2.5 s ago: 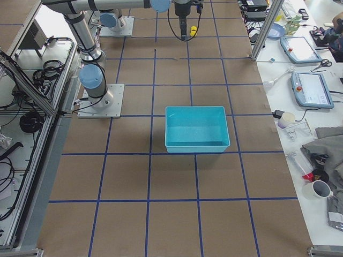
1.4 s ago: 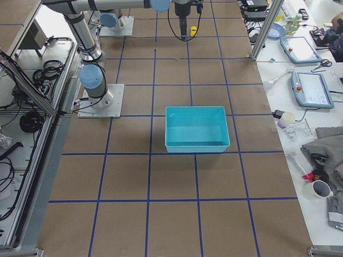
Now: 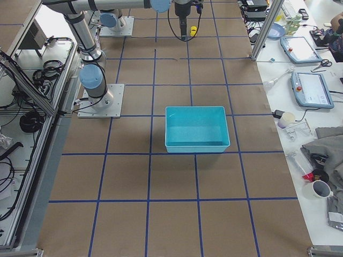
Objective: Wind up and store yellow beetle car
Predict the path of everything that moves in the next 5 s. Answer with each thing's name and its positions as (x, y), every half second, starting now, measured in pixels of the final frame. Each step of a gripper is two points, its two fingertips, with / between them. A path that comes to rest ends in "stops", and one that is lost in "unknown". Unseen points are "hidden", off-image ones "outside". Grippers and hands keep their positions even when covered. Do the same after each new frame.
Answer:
robot's left gripper: outside outside outside/(187, 2) (197, 7)/(189, 12) (198, 18)/(188, 20) (199, 23)/(189, 24) (198, 26)/(187, 26) (197, 27)/(187, 27) stops

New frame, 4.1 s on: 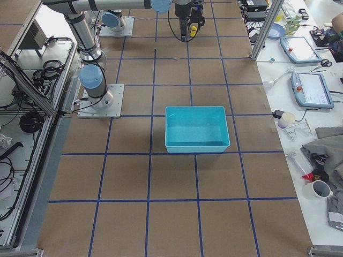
yellow beetle toy car: (193, 32) (193, 31) (193, 31) (193, 30) (193, 26) (192, 23) (191, 21) (191, 27) (193, 46) (196, 68) (199, 90)
robot's left gripper: (196, 28)/(187, 27) (196, 28)/(187, 28) (195, 28)/(188, 28) (194, 28)/(189, 27) (193, 24)/(188, 23) (192, 19)/(187, 19) (191, 17)/(186, 17) (193, 16)/(184, 16) (195, 15)/(185, 15) (195, 13)/(186, 14) (194, 7)/(185, 10)

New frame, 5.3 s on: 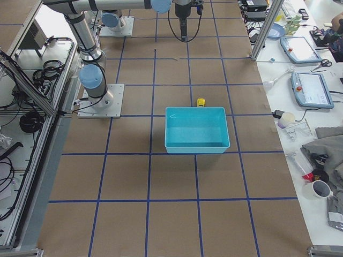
robot's left gripper: (192, 2)/(184, 6) outside/(184, 0) outside outside stops
robot's right gripper: (182, 31)/(183, 41) (185, 29)/(186, 40) (191, 30)/(192, 40) (193, 38)/(195, 47) (196, 51)/(203, 61) (192, 73)/(203, 83) (191, 91)/(205, 97) (197, 100)/(211, 102) (195, 101)/(209, 102) (194, 104)/(205, 105) (195, 102)/(202, 103)

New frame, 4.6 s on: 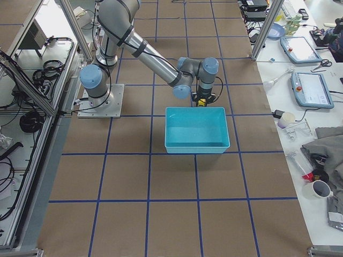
yellow beetle toy car: (202, 105) (205, 99) (209, 93) (210, 95) (200, 119) (194, 129) (191, 132) stops
robot's right gripper: (194, 105)/(203, 105) (196, 100)/(203, 101) (203, 90)/(211, 90) (205, 98)/(213, 97) (193, 121)/(201, 120) (186, 130)/(194, 130) (185, 131)/(193, 131) (184, 130)/(197, 130) (188, 118)/(204, 118) (187, 90)/(205, 92) (187, 52)/(202, 59)

